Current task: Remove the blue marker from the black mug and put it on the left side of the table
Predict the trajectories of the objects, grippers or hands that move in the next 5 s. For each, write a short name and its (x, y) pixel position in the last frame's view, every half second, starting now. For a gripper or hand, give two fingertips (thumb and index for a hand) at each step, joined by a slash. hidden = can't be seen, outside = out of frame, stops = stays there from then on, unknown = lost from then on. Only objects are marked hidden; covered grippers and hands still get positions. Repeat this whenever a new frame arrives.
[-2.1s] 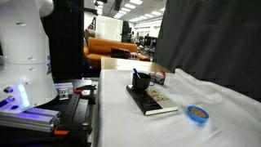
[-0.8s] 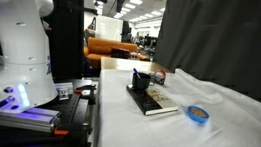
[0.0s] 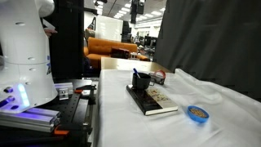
white VR controller: (49, 26) (59, 27) (55, 27) (53, 27) (50, 25) (47, 30) (48, 34) (51, 35) (53, 29) (58, 28) (57, 29)
human hand: (51, 29)/(57, 32) (62, 30)/(69, 32) (58, 30)/(65, 33) (57, 30)/(64, 33) (53, 29)/(60, 32) (50, 33)/(56, 36) (51, 37)/(57, 41) (54, 39)/(60, 42) (57, 33)/(64, 35) (61, 31)/(68, 33) (59, 32)/(65, 33)
gripper: (141, 13)/(134, 23) (151, 26)/(142, 31) (156, 34)/(146, 35) (155, 33)/(146, 35) (152, 30)/(143, 31) (145, 29)/(137, 28) (140, 31)/(132, 30) (137, 36)/(129, 35) (137, 37)/(129, 35) (137, 37)/(128, 36) (135, 37)/(128, 39)

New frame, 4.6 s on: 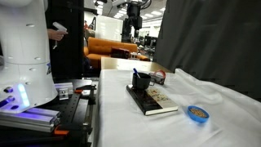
white VR controller: (59, 29) (56, 29) (55, 28) (53, 27) (53, 27) (52, 27) (51, 28) (50, 29) (52, 32) (57, 36) (61, 39)
human hand: (62, 31)/(68, 33) (59, 32)/(65, 33) (58, 32)/(64, 33) (57, 31)/(64, 33) (56, 32)/(63, 34) (56, 32)/(63, 35) (55, 33)/(61, 36) (54, 34)/(60, 37) (55, 36)/(62, 39) (60, 40)/(67, 42) (63, 42)/(70, 44)
gripper: (136, 37)/(128, 37) (135, 37)/(128, 39) (135, 37)/(128, 39) (137, 36)/(130, 38) (140, 36)/(132, 36) (140, 36)/(132, 36) (140, 37)/(132, 36) (140, 37)/(132, 36) (138, 37)/(130, 36) (136, 42)/(129, 41) (136, 49)/(130, 49)

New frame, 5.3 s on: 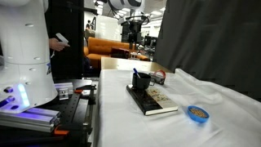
white VR controller: (61, 40) (63, 38) (63, 39) (59, 35) (57, 31) (60, 31) (58, 32) (55, 32) (67, 32) (68, 33) (65, 33)
human hand: (63, 43)/(70, 46) (66, 41)/(72, 44) (65, 42)/(71, 44) (61, 39)/(68, 41) (60, 35)/(66, 36) (63, 34)/(69, 36) (60, 35)/(66, 37) (58, 35)/(64, 37) (69, 35)/(76, 37) (69, 35)/(75, 37) (67, 35)/(73, 37)
gripper: (137, 50)/(131, 49) (135, 50)/(130, 52) (137, 49)/(133, 52) (136, 48)/(132, 52) (136, 48)/(132, 51) (133, 47)/(130, 52) (132, 46)/(130, 53) (132, 46)/(130, 53) (139, 53)/(137, 58) (141, 58)/(140, 63) (141, 58)/(140, 63)

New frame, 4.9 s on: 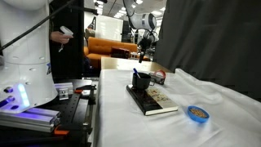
white VR controller: (66, 33) (64, 33) (60, 33) (61, 32) (65, 31) (66, 30) (62, 32) (61, 34) (61, 35) (62, 37) (65, 38)
human hand: (67, 35)/(73, 37) (65, 35)/(71, 37) (61, 36)/(67, 38) (60, 33)/(69, 38) (65, 33)/(73, 36) (67, 33)/(74, 35) (63, 34)/(70, 38) (61, 36)/(68, 40) (61, 37)/(69, 41) (61, 39)/(70, 42) (64, 40)/(72, 45)
gripper: (141, 58)/(140, 63) (141, 59)/(140, 64) (140, 59)/(139, 64) (137, 57)/(136, 62) (137, 57)/(136, 62) (140, 60)/(139, 65) (139, 60)/(138, 64) (136, 60)/(135, 65) (134, 61)/(132, 66) (133, 61)/(132, 67) (133, 64)/(132, 69)

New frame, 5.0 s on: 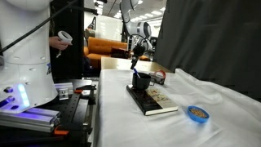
white VR controller: (65, 38) (67, 39) (67, 38) (67, 38) (70, 38) (71, 38) (71, 37) (70, 37) (69, 36) (67, 36) (67, 34)
human hand: (64, 40)/(72, 45) (66, 42)/(74, 46) (67, 40)/(75, 44) (67, 40)/(75, 44) (70, 40)/(77, 44) (72, 40)/(78, 43) (71, 40)/(78, 43) (70, 39)/(77, 43) (68, 38)/(75, 42) (67, 38)/(74, 41) (67, 36)/(74, 40)
gripper: (133, 64)/(132, 69) (133, 67)/(132, 72) (133, 67)/(132, 73) (133, 67)/(132, 73) (133, 68)/(132, 73) (135, 71)/(133, 76) (135, 71)/(133, 77) (135, 71)/(133, 77) (133, 73)/(132, 76) (132, 73)/(132, 74) (133, 73)/(132, 74)

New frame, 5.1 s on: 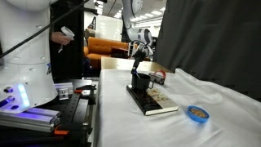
blue marker: (139, 78) (142, 79) (144, 79) (144, 79) (149, 78) (151, 78) (154, 77) (155, 77) (158, 76) stops
black mug: (141, 82) (143, 82) (144, 82) (144, 83) (147, 84) (150, 84) (152, 85) (153, 85) (156, 85) stops
white VR controller: (67, 33) (69, 32) (69, 32) (70, 31) (71, 29) (72, 28) (73, 27) (74, 26) (75, 25) stops
human hand: (67, 36)/(74, 40) (68, 35)/(75, 38) (68, 34)/(75, 37) (70, 33)/(77, 36) (71, 31)/(78, 34) (72, 31)/(79, 33) (74, 30)/(80, 32) (75, 29)/(81, 31) (76, 28)/(82, 30) stops
gripper: (133, 73)/(132, 74) (135, 73)/(135, 74) (136, 73)/(136, 74) (136, 73)/(136, 74) (140, 72)/(140, 73) (142, 72)/(142, 73) (145, 72)/(144, 73) (145, 71)/(145, 73) (149, 71)/(148, 72) (150, 72)/(149, 73) (151, 71)/(150, 73)

